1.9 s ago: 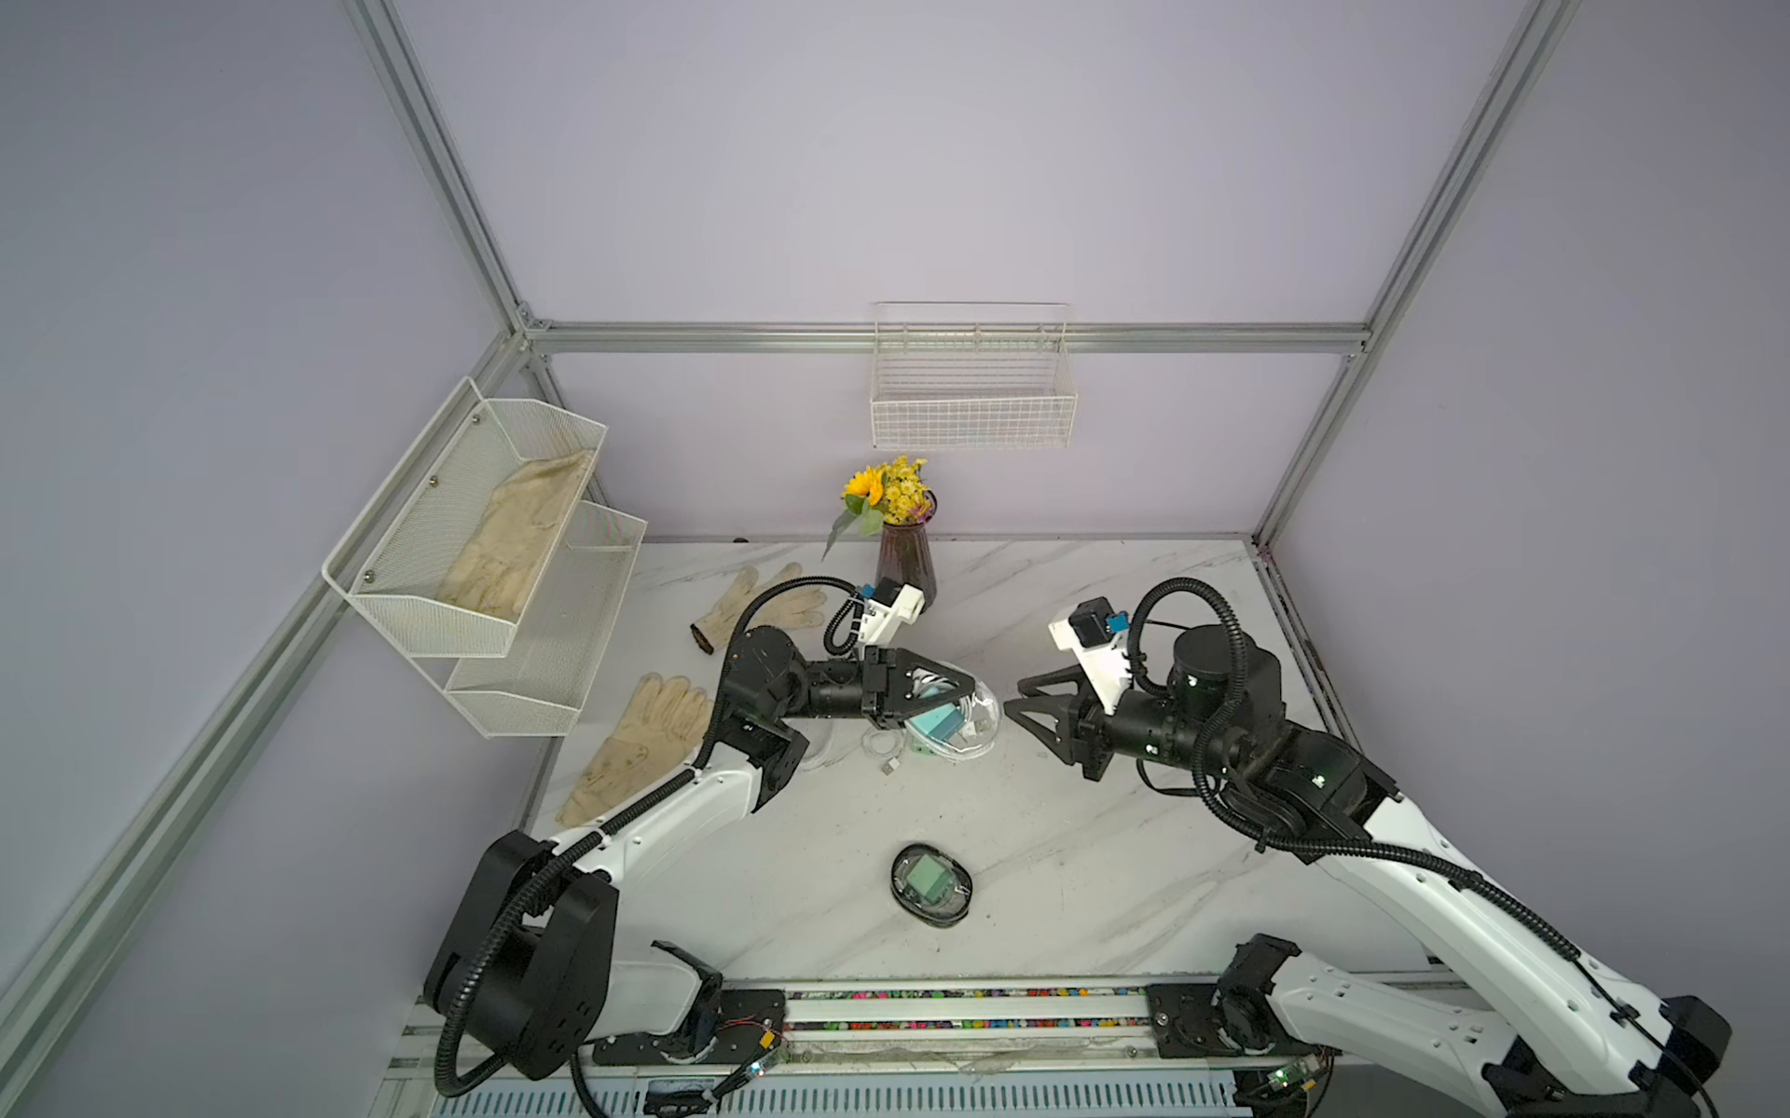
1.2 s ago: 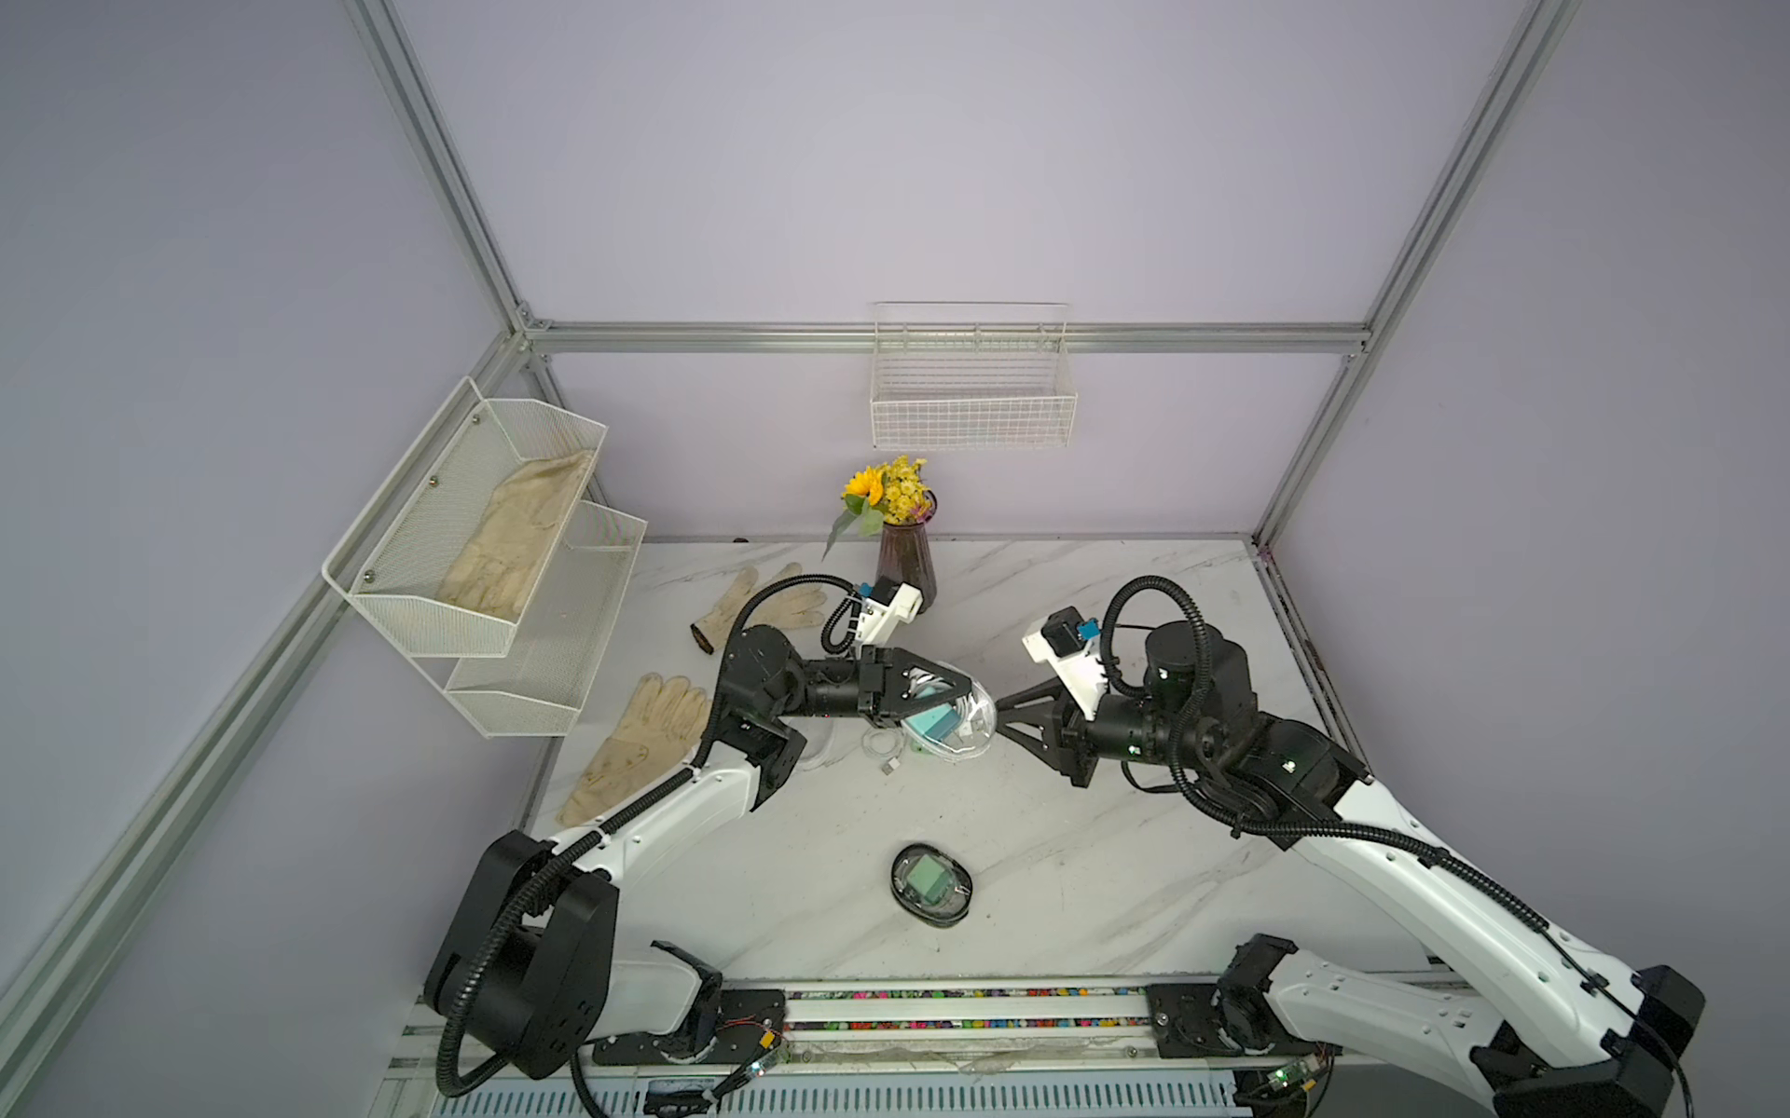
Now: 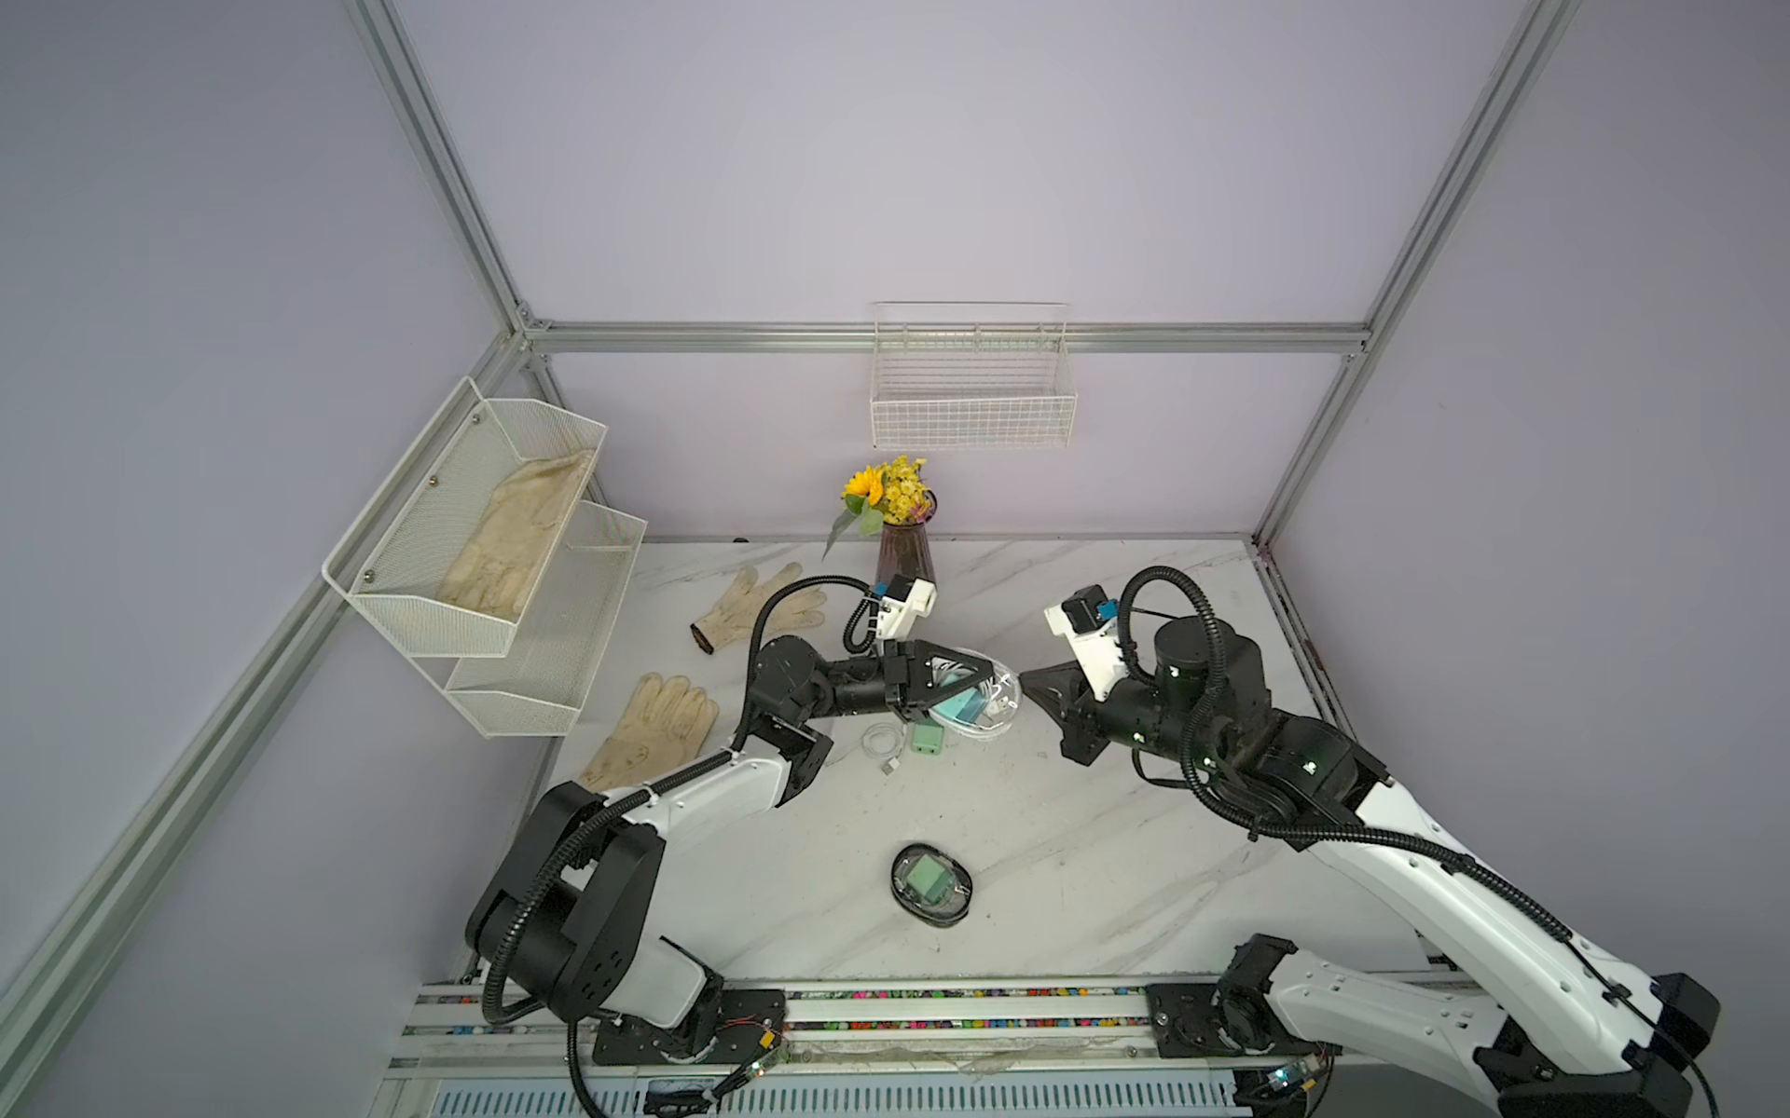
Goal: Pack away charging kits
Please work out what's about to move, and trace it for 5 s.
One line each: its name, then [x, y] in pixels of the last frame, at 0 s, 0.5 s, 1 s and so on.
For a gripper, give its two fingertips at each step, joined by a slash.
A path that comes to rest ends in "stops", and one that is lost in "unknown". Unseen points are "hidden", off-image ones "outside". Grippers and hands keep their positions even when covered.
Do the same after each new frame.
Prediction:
clear pouch with blue charger: [973, 699] [1012, 716] [1071, 728] [1079, 739] stops
robot's left gripper: [994, 682]/[993, 675] [1018, 699]/[1027, 692] [1064, 726]/[1087, 717] [1038, 740]/[1098, 719] [870, 726]/[937, 730] [788, 723]/[847, 735] [797, 719]/[841, 729] [815, 733]/[822, 735] [833, 737]/[838, 737] stops
robot's right gripper: [1021, 680]/[1022, 679] [1061, 653]/[1110, 633] [1065, 651]/[1129, 629] [1057, 656]/[1120, 632] [998, 643]/[1055, 617] [955, 628]/[1006, 602] [952, 626]/[1000, 602] [946, 621]/[993, 597] [909, 661]/[940, 648] [866, 737]/[895, 730] [872, 734]/[900, 729]

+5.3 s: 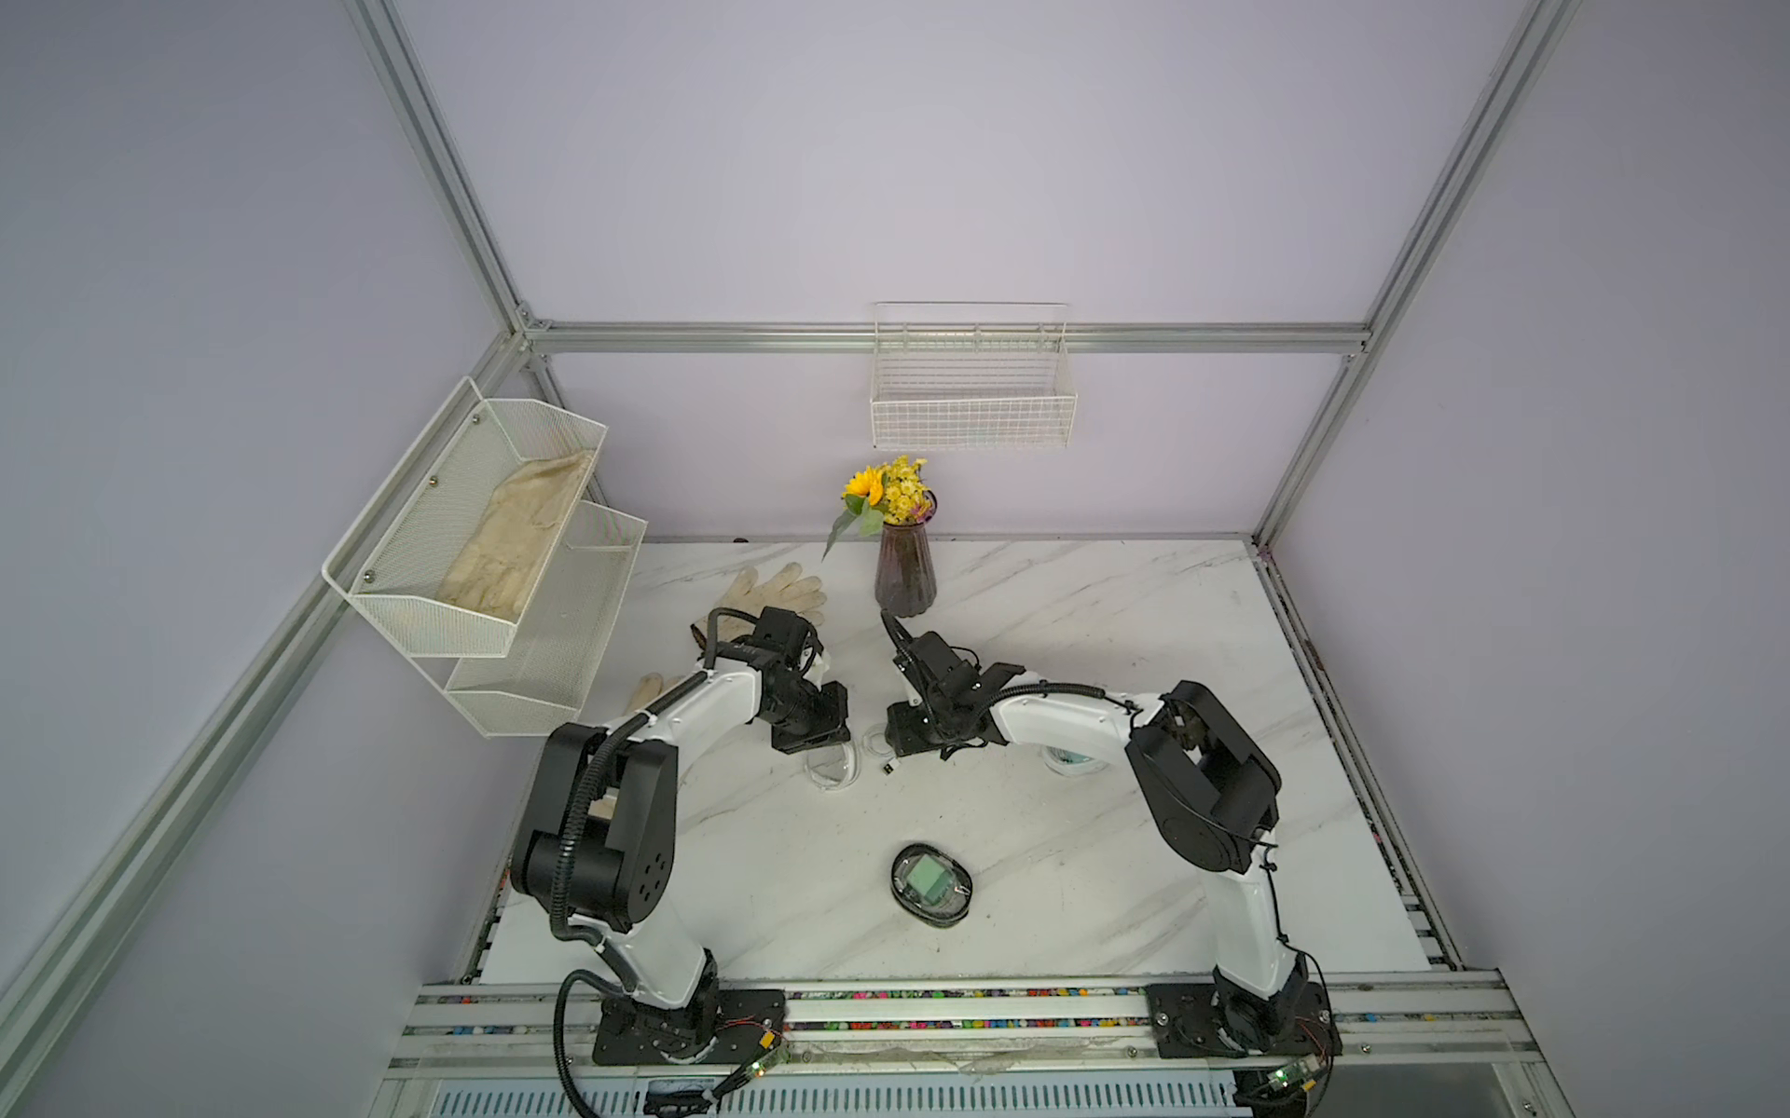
clear round zip pouch: [828, 757] [828, 757] [831, 757] [831, 757] [830, 757] [825, 756] [829, 760] [849, 760] [868, 761] stops
robot's right gripper: [886, 737]/[913, 732] [883, 750]/[903, 745] [905, 741]/[907, 741] [884, 730]/[901, 726] [876, 756]/[899, 748] [887, 753]/[892, 751] [893, 728]/[896, 727] [885, 735]/[889, 735] stops

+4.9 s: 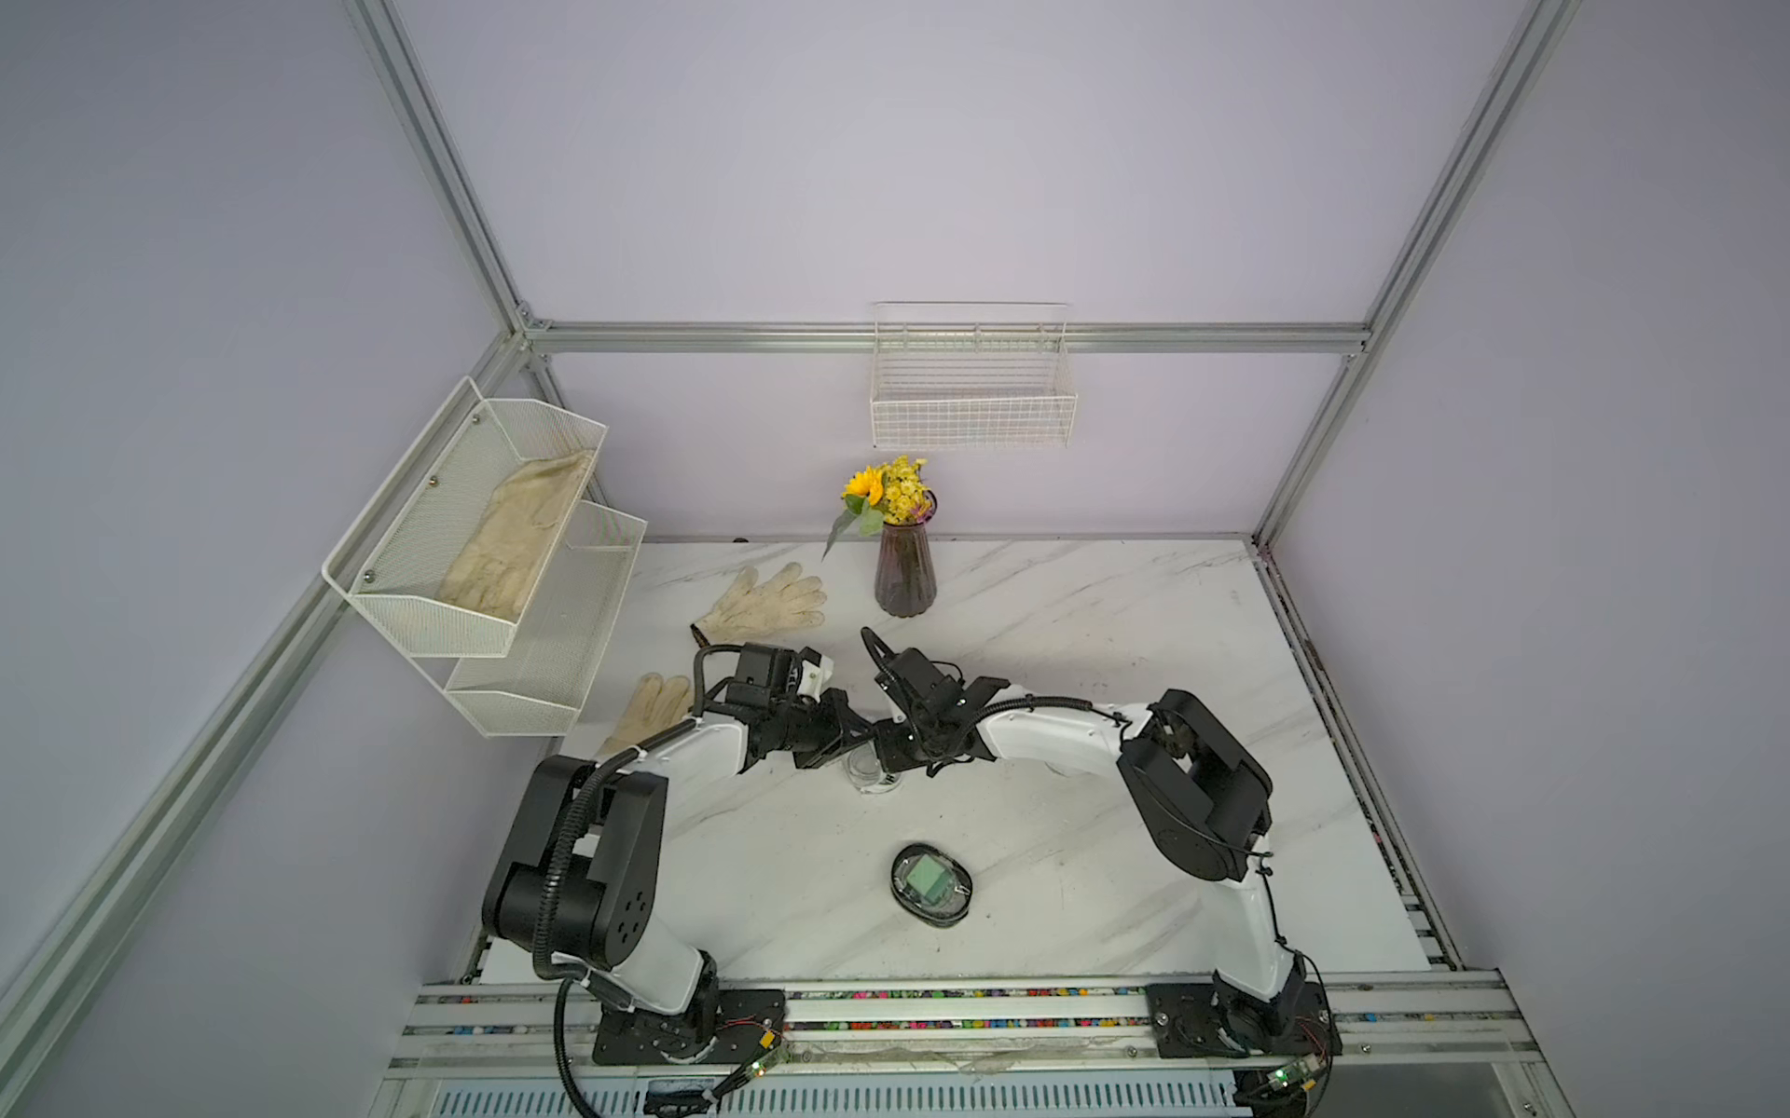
robot's left gripper: [873, 733]/[876, 731] [873, 734]/[876, 731] [873, 736]/[876, 733] [873, 736]/[876, 733] [873, 730]/[875, 728] [865, 734]/[866, 733] [863, 733]/[864, 731] [866, 738]/[867, 736] [857, 757]/[877, 735] [830, 761]/[862, 739] [825, 765]/[859, 744]
robot's right gripper: [876, 755]/[890, 752] [898, 702]/[946, 696] [918, 733]/[953, 726] [900, 734]/[927, 729] [871, 748]/[896, 745] [857, 756]/[881, 753] [856, 753]/[889, 751] [862, 751]/[876, 751] [875, 738]/[902, 739] [868, 726]/[893, 724] [878, 740]/[881, 740]

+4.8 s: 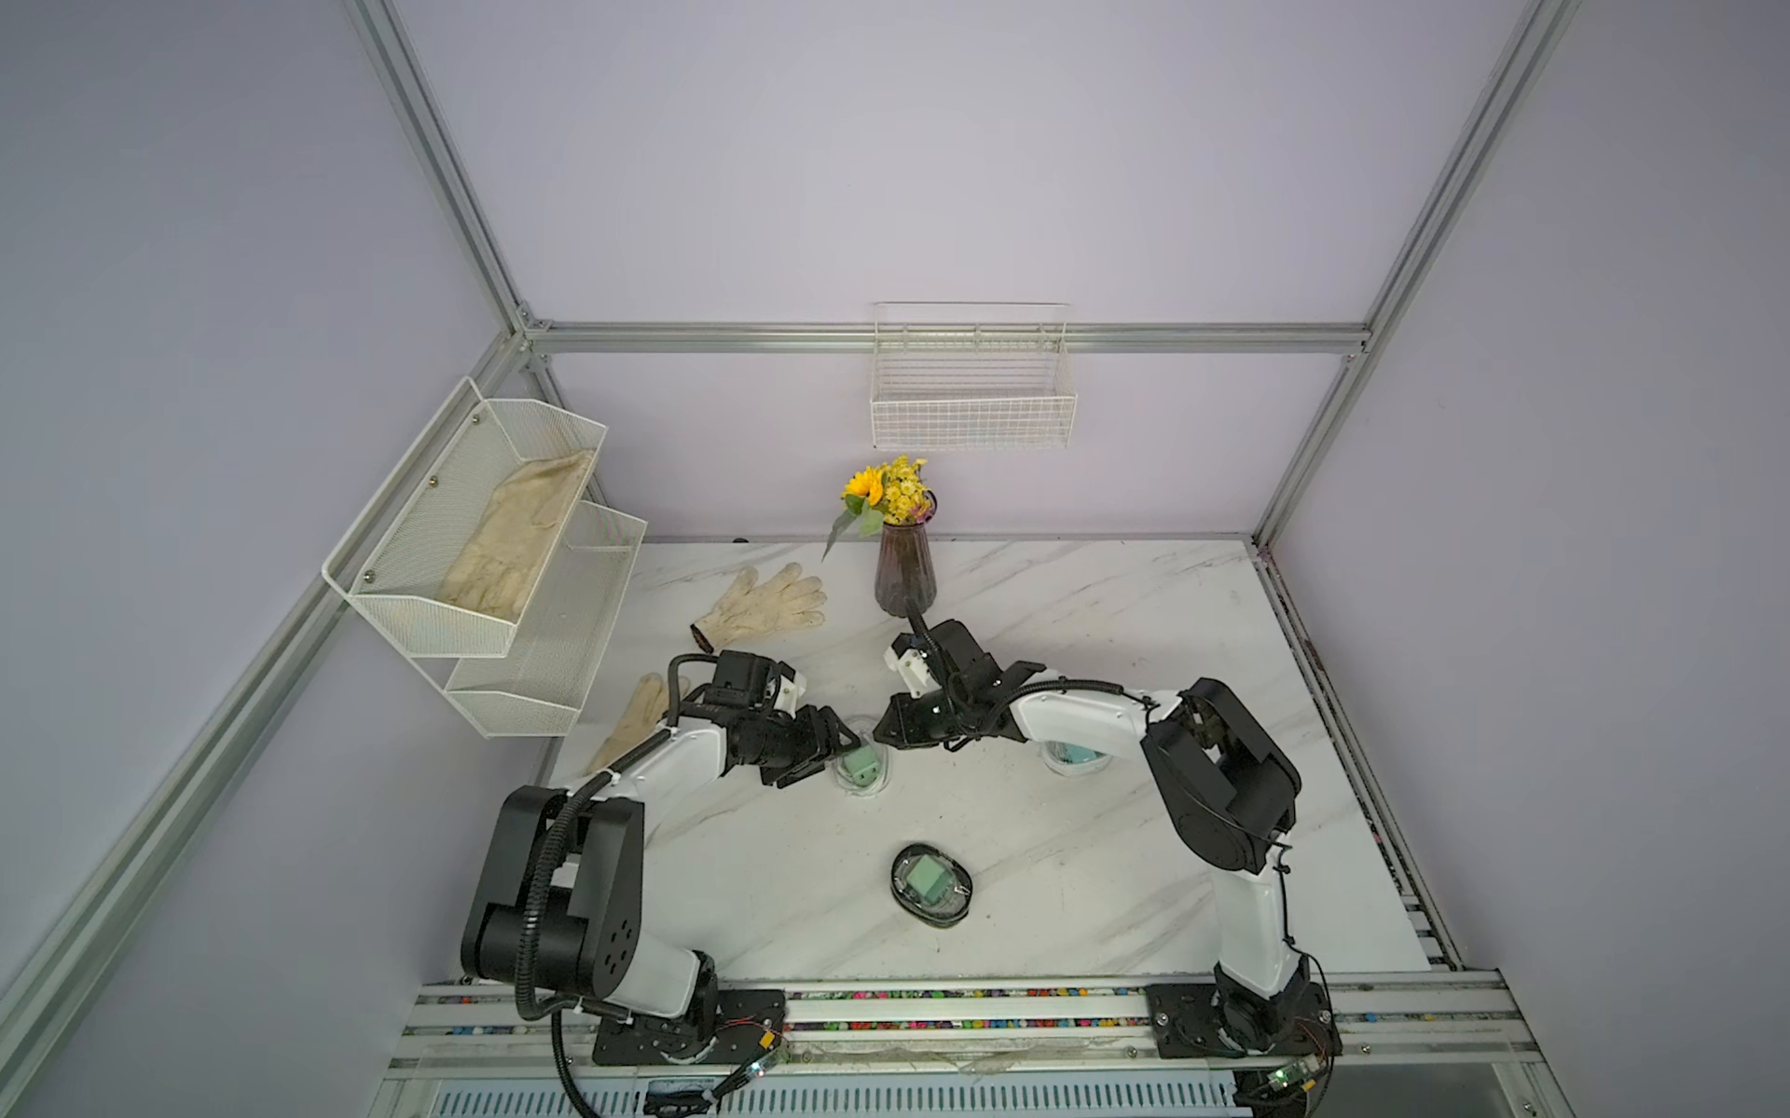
clear round zip pouch: [862, 766] [863, 766] [865, 766] [869, 765] [874, 763] [871, 740] [864, 700] [864, 683] stops
coiled white cable: [864, 771] [866, 771] [868, 771] [871, 771] [874, 771] [872, 746] [866, 704] [866, 685] stops
green charger plug: [862, 766] [863, 764] [865, 763] [869, 764] [874, 765] [872, 744] [866, 708] [866, 689] stops
robot's left gripper: [826, 764]/[859, 743] [826, 762]/[860, 740] [832, 767]/[865, 743] [853, 772]/[878, 748] [865, 767]/[880, 752] [862, 751]/[872, 738] [853, 695]/[862, 680] [864, 686]/[872, 670] stops

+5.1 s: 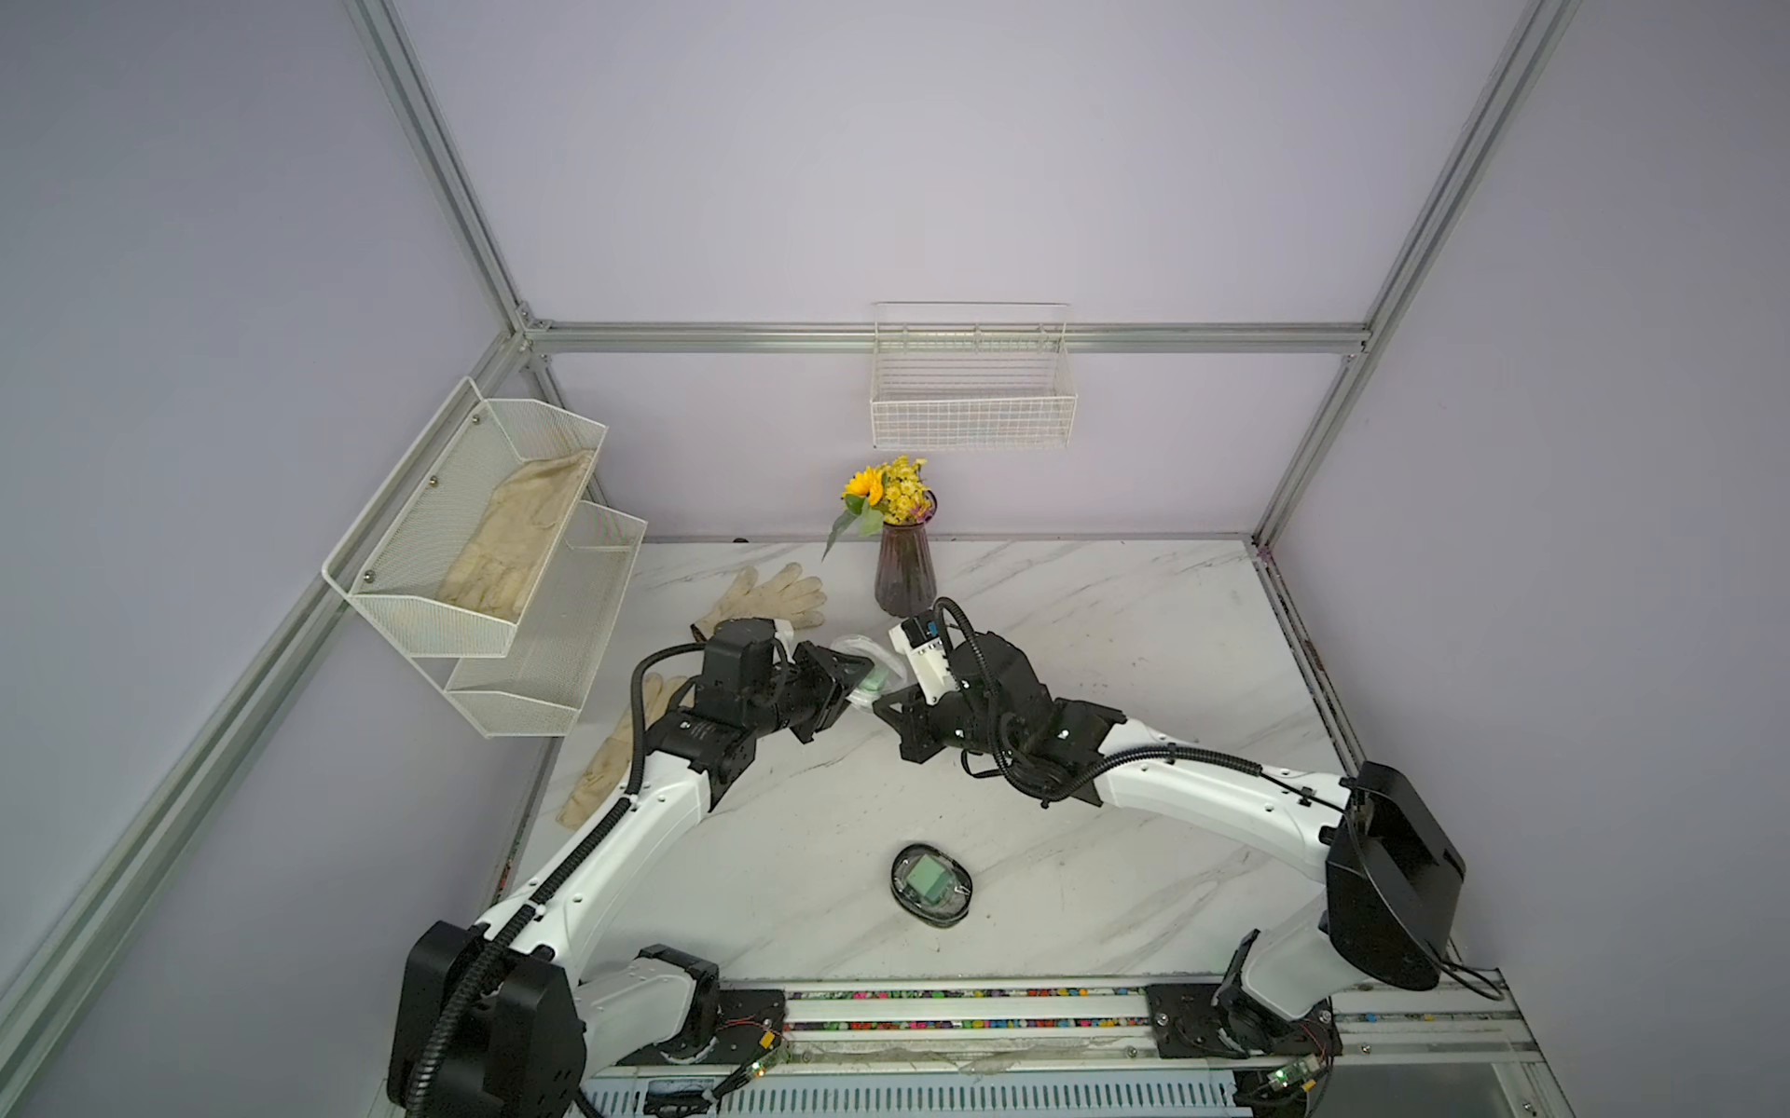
clear round zip pouch: [867, 676] [872, 679] [870, 679] [874, 675] [878, 671] [897, 678] [916, 692] [955, 767] [973, 797] [967, 788] [974, 707]
coiled white cable: [870, 679] [872, 682] [873, 682] [875, 679] [878, 676] [897, 684] [917, 698] [958, 771] [973, 799] [967, 790] [972, 705]
green charger plug: [867, 682] [870, 687] [870, 690] [874, 689] [878, 688] [893, 696] [912, 710] [950, 788] [967, 819] [961, 810] [959, 714]
robot's left gripper: [863, 682]/[871, 665] [864, 685]/[874, 670] [860, 685]/[872, 672] [861, 683]/[872, 670] [875, 676]/[883, 669] [895, 686]/[901, 683] [924, 703]/[930, 705] [968, 784]/[973, 790] [979, 796]/[984, 802] [974, 794]/[980, 799] [953, 706]/[975, 717]
robot's right gripper: [877, 704]/[879, 703] [885, 714]/[887, 712] [886, 723]/[887, 721] [896, 724]/[897, 723] [916, 706]/[918, 704] [932, 668]/[934, 666] [930, 663]/[931, 661] [986, 663]/[1022, 619] [984, 767]/[997, 739] [984, 768]/[984, 767] [995, 686]/[995, 685]

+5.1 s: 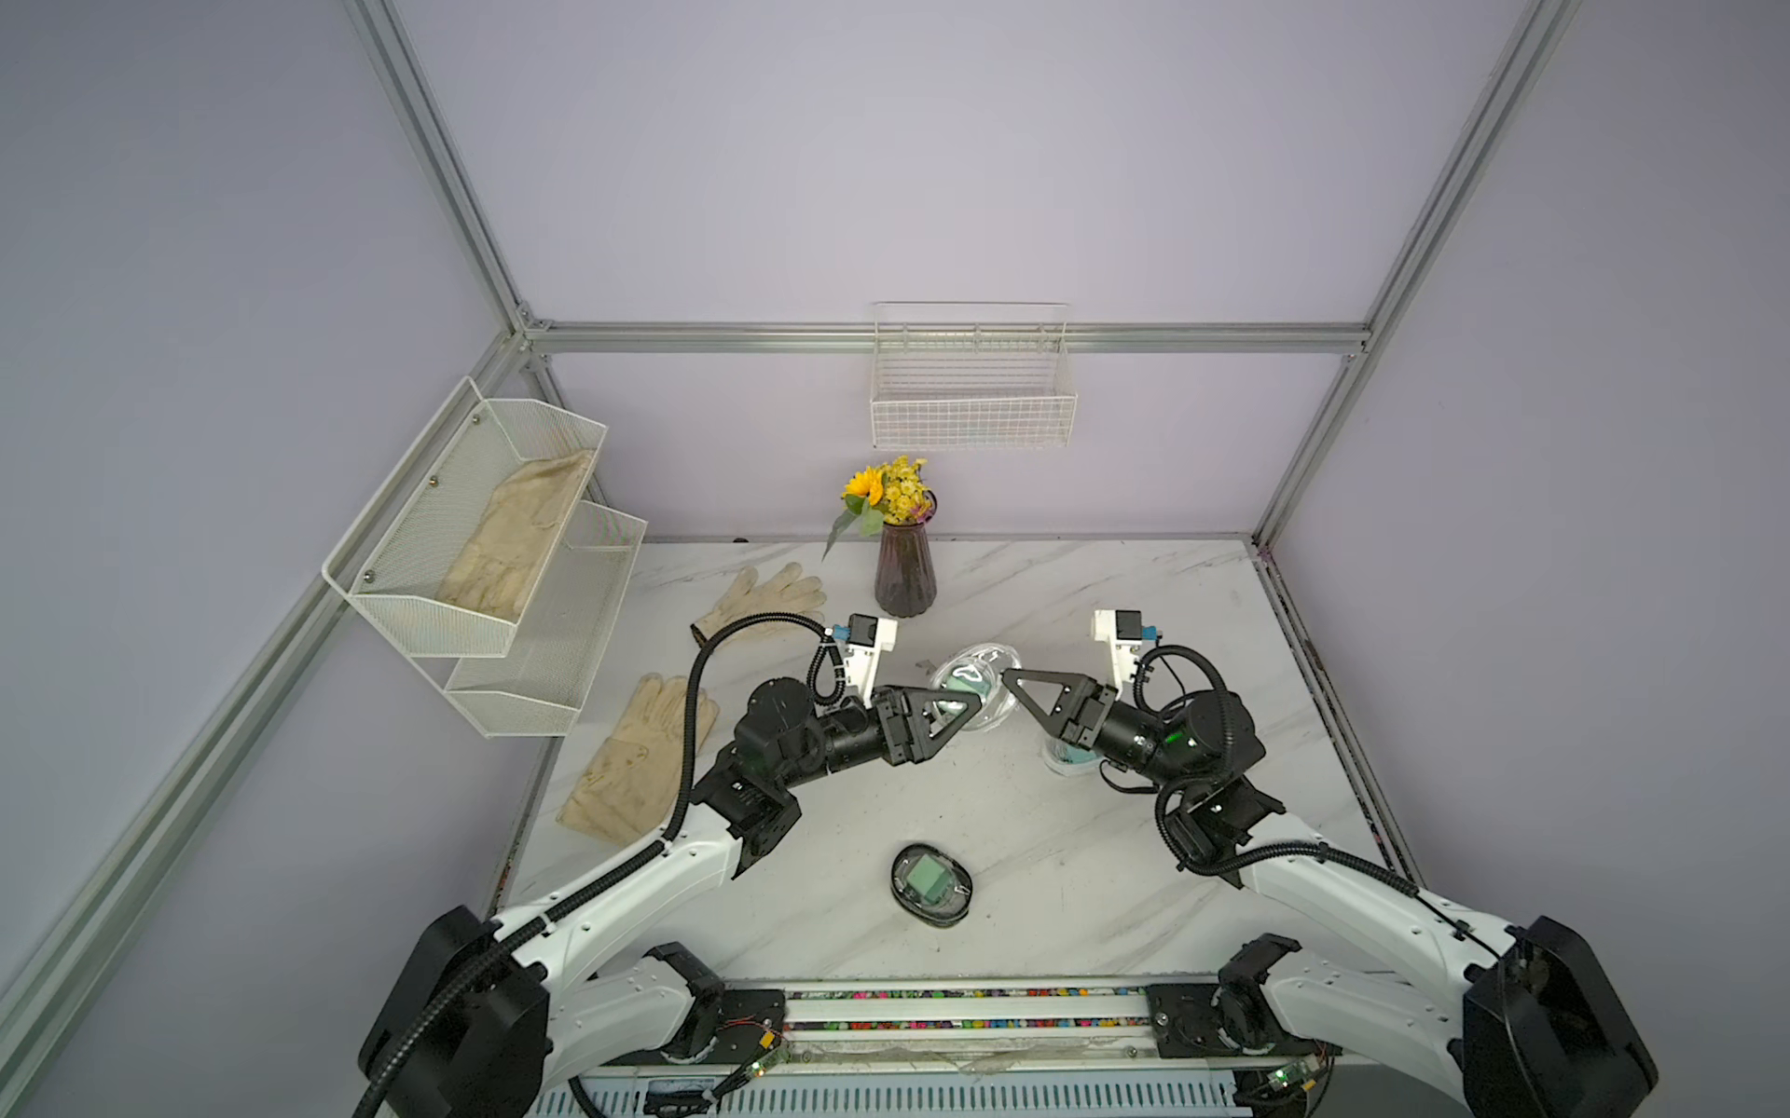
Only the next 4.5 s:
clear round zip pouch: [976, 688] [996, 654] [992, 666] [957, 657] [926, 650] [920, 657] [920, 651] [912, 643] stops
coiled white cable: [973, 685] [993, 654] [989, 666] [955, 657] [926, 650] [920, 657] [920, 651] [912, 643] stops
green charger plug: [959, 690] [979, 654] [973, 668] [940, 657] [910, 646] [903, 651] [903, 646] [895, 640] [891, 638] [878, 639]
robot's left gripper: [955, 696]/[978, 700] [993, 669]/[1008, 668] [994, 657]/[1003, 654] [979, 646]/[983, 642] [923, 633]/[928, 620] [924, 654]/[930, 639] [925, 649]/[931, 634] [918, 642]/[924, 627] [916, 639]/[922, 624] [897, 639]/[902, 624]
robot's right gripper: [1005, 677]/[1005, 677] [1026, 653]/[1025, 654] [1016, 672]/[1016, 674] [1034, 665]/[1039, 671] [976, 688]/[1001, 677] [948, 705]/[967, 693] [932, 701]/[947, 691] [922, 684]/[934, 677] [936, 672]/[938, 671] [955, 680]/[957, 679]

